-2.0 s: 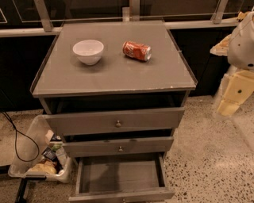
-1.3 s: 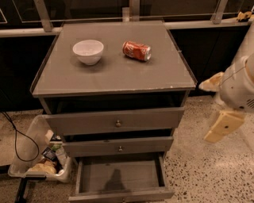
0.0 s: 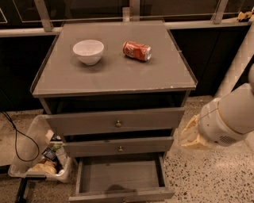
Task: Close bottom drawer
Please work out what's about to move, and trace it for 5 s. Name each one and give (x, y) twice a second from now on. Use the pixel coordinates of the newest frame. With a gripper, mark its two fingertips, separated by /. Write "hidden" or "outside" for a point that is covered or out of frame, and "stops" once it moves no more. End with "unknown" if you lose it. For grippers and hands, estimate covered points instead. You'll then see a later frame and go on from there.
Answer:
robot gripper with yellow fingers: (180, 136)/(181, 146) (168, 152)/(170, 159) (165, 155)/(166, 161) (164, 158)/(165, 163) (161, 167)/(161, 172) (159, 176)/(159, 180) (159, 183)/(160, 186) (160, 187)/(160, 191) (157, 189)/(158, 193) (154, 193)/(155, 197) (152, 198)/(153, 201)

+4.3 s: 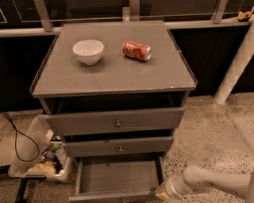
gray wooden drawer with knob: (121, 179) (121, 179) (121, 179) (121, 178) (121, 178) (121, 177) (121, 176) (121, 172) (121, 169) (121, 167) (121, 167)
robot gripper with yellow fingers: (155, 191)/(156, 195) (153, 196)/(154, 200) (152, 201)/(153, 201) (152, 199)/(153, 201) (154, 198)/(153, 201) (155, 196)/(153, 201) (157, 191)/(153, 201) (154, 181)/(150, 201) (151, 176)/(146, 199) (147, 170)/(143, 195) (147, 167)/(143, 197)

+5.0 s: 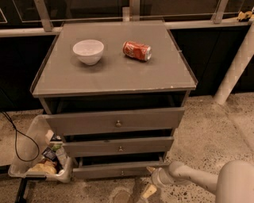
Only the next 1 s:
robot gripper with yellow fingers: (147, 167)/(143, 197) (147, 166)/(142, 196) (145, 163)/(140, 192)

